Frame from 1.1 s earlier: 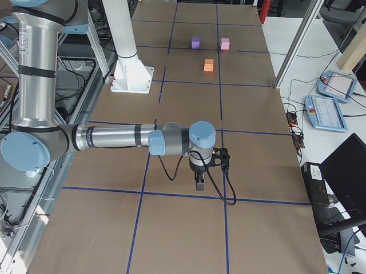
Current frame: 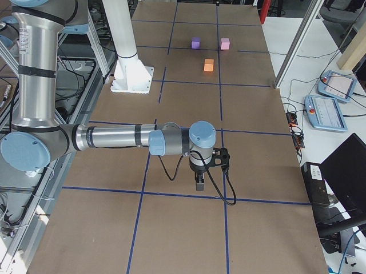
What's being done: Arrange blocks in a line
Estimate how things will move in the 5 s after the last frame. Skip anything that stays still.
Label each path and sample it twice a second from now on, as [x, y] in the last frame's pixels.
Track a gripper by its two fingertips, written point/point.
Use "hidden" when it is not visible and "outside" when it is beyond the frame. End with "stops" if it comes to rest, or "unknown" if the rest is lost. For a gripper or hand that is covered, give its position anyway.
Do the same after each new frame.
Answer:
orange block: [209, 65] [209, 65] [209, 65] [209, 65] [209, 65] [210, 64] [210, 60] [212, 51] [213, 42] stops
right gripper: [218, 6]/[218, 3] [217, 28]/[217, 24] [215, 46]/[216, 42] [213, 57]/[214, 53] [211, 65]/[212, 60] [210, 66]/[210, 61] [210, 63]/[211, 58] [211, 54]/[212, 49] [213, 45]/[213, 41] outside outside

